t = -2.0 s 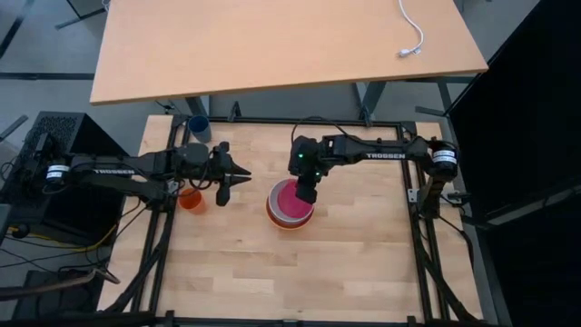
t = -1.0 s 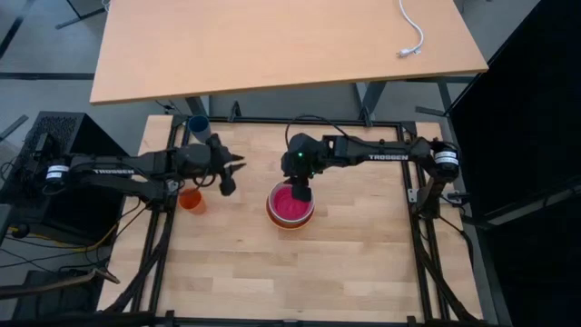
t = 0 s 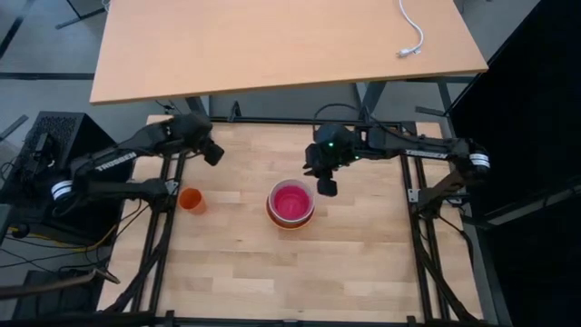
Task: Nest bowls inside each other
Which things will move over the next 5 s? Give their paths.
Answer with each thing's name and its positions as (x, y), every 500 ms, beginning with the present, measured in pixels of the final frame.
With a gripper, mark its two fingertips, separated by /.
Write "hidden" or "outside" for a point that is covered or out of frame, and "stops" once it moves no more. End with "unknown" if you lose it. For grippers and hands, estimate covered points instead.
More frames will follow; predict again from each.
robot's left gripper: (207, 132)/(213, 137) (199, 136)/(205, 141) (197, 133)/(204, 140) (196, 130)/(203, 137) (200, 126)/(206, 132) (204, 121)/(212, 131) (206, 127)/(211, 133) (212, 137)/(212, 137) (235, 164)/(235, 164) (243, 198)/(243, 198) (245, 206)/(245, 206)
robot's right gripper: (304, 175)/(304, 171) (317, 173)/(317, 170) (321, 177)/(321, 172) (322, 180)/(322, 175) (322, 180)/(322, 175) (322, 181)/(322, 175) (323, 181)/(323, 176) (323, 181)/(323, 177) (323, 178)/(323, 174) stops

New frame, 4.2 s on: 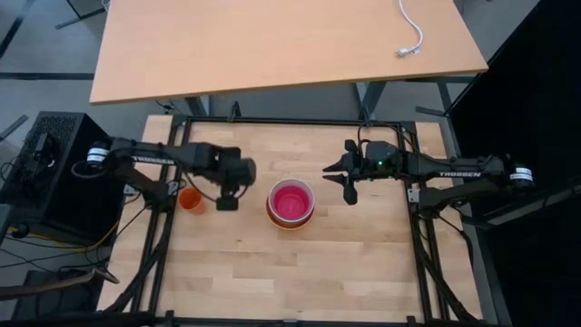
robot's left gripper: (240, 182)/(240, 182) (243, 204)/(243, 204) (247, 208)/(247, 208) (249, 210)/(249, 210) (251, 208)/(250, 211) (248, 199)/(247, 207) (224, 194)/(225, 203) (203, 202)/(206, 210) (201, 204)/(206, 214) (196, 201)/(201, 212) (186, 204)/(192, 215)

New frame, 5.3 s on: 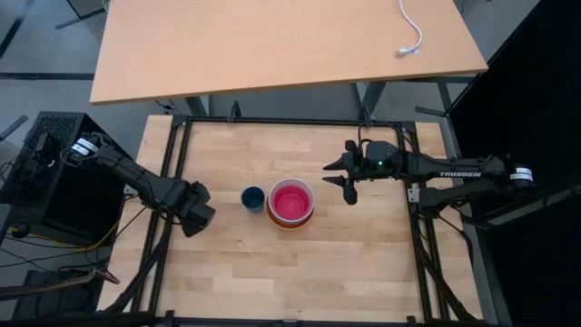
orange cup: hidden hidden (204, 194) (220, 190) (236, 187) (253, 202) (270, 221) (284, 236) stops
robot's left gripper: (185, 205)/(190, 215) (193, 209)/(193, 210) (208, 202)/(208, 202) (222, 193)/(222, 193) (232, 195)/(232, 195) (247, 222)/(247, 222) (267, 241)/(267, 241) (274, 242)/(274, 242) (277, 239)/(277, 239) (276, 241)/(275, 242) (278, 241)/(275, 247)
robot's right gripper: (323, 178)/(323, 170) (323, 178)/(323, 171) (321, 176)/(322, 167) (308, 168)/(309, 160) (296, 168)/(297, 160) (296, 174)/(297, 165) (310, 175)/(311, 168) (331, 169)/(332, 163) stops

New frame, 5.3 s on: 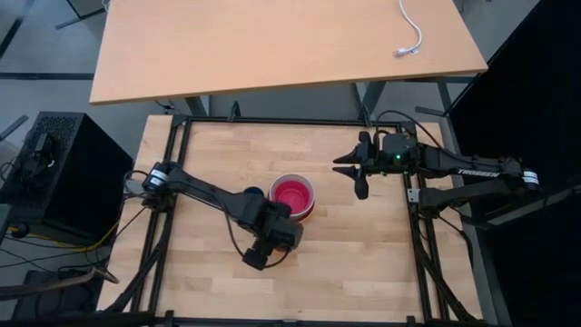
orange cup: (283, 241) (283, 241) (283, 241) (283, 241) (283, 241) (283, 241) (284, 241) (285, 239) (289, 233) (315, 208) (336, 193)
robot's left gripper: (277, 237)/(273, 246) (258, 218)/(256, 225) (242, 208)/(240, 214) (240, 202)/(239, 209) stops
robot's right gripper: (331, 177)/(331, 171) (324, 224)/(322, 218) (306, 234)/(304, 227) (300, 237)/(296, 223) (299, 248)/(295, 236) (292, 259)/(289, 247) (294, 258)/(291, 248) (291, 254)/(289, 248) (292, 246)/(292, 246) (325, 211)/(325, 211) (334, 204)/(334, 204)

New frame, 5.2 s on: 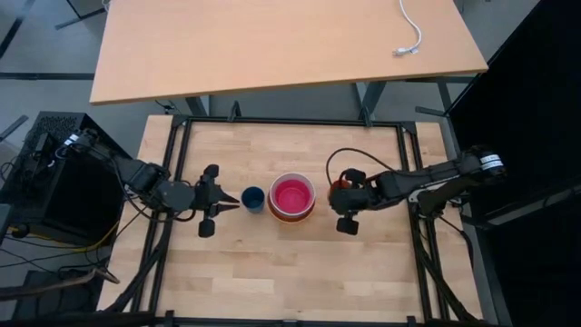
orange cup: (340, 193) (336, 197) (332, 200) (328, 203) stops
robot's left gripper: (239, 202)/(239, 205) (239, 202)/(239, 205) (239, 202)/(239, 205) (239, 201)/(238, 205) (238, 201)/(238, 203) (234, 194)/(234, 194) (220, 183)/(220, 183) (219, 180)/(219, 180) (225, 178)/(225, 178) (229, 172)/(229, 172) (231, 173)/(231, 173)
robot's right gripper: (333, 207)/(333, 207) (331, 210)/(331, 210) (327, 212)/(327, 212) (325, 217)/(325, 214) (327, 209)/(327, 205) (346, 183)/(346, 182) (369, 187)/(369, 187) (367, 195)/(367, 195) (362, 196)/(362, 196) (359, 192)/(359, 192) (358, 190)/(358, 190)

